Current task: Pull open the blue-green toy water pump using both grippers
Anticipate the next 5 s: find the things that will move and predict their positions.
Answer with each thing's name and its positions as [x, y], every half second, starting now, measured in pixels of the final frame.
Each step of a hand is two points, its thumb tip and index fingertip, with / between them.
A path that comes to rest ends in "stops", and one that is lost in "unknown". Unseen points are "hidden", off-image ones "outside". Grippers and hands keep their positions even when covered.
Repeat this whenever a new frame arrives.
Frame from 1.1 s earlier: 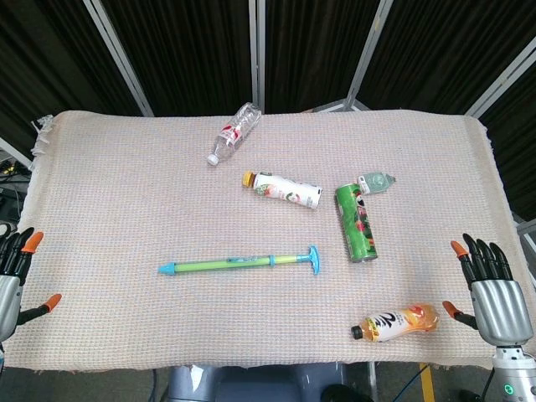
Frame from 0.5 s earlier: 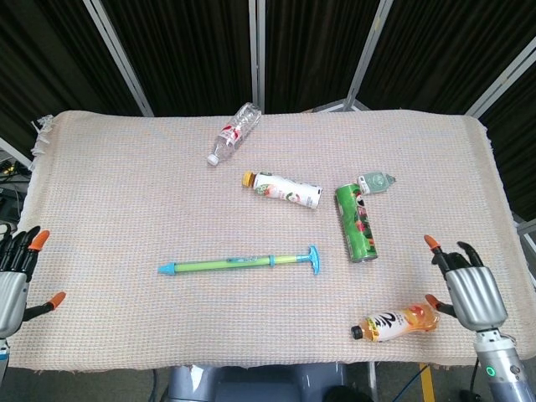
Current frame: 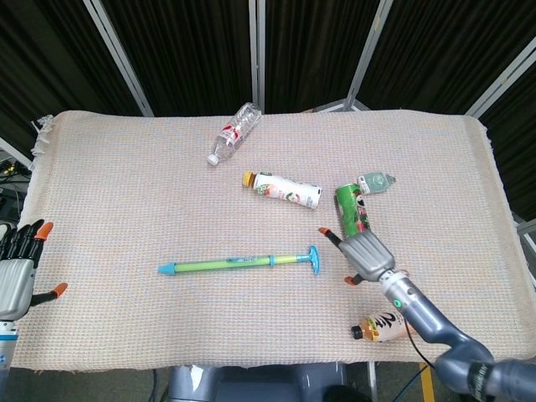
blue-green toy water pump: [240, 263] [240, 263] [240, 263] [241, 266] [243, 271] [248, 270] [247, 269] [249, 268] [250, 268] [250, 264] [250, 260]
left robot hand: [66, 284]/[52, 223] [64, 282]/[50, 222] [65, 283]/[51, 222] [68, 282]/[55, 221] [97, 280]/[91, 224] [161, 279]/[170, 236] [196, 289]/[206, 255] [204, 289]/[213, 261] [205, 287]/[211, 267] [204, 283]/[207, 268] [201, 277]/[203, 263]
right robot hand: [346, 279]/[320, 229] [305, 272]/[291, 247] [302, 267]/[292, 251] [304, 266]/[297, 253] [307, 265]/[301, 254] [311, 265]/[308, 254] [311, 264]/[308, 253] [313, 263]/[309, 252] [315, 261]/[312, 251] [318, 257]/[315, 247] [322, 253]/[318, 243]

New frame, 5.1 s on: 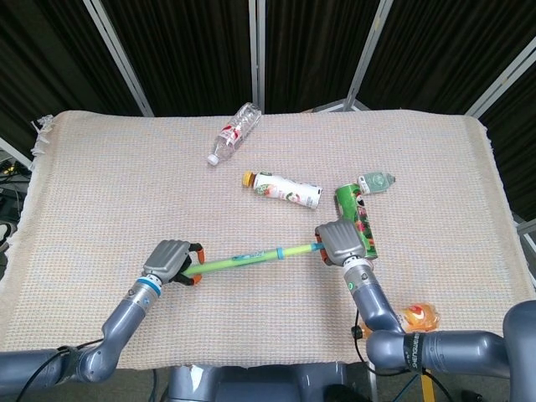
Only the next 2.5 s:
blue-green toy water pump: [250, 259] [250, 250] [251, 240] [251, 232] [251, 230] [260, 220]
left robot hand: [200, 276]/[202, 262] [180, 267]/[181, 253] [156, 260]/[157, 247] [137, 253]/[136, 240] [134, 253]/[134, 240] [122, 248]/[121, 203]
right robot hand: [322, 252]/[319, 242] [332, 245]/[330, 235] [349, 235]/[346, 224] [362, 227]/[361, 215] [365, 225]/[363, 214] [371, 243]/[363, 190]

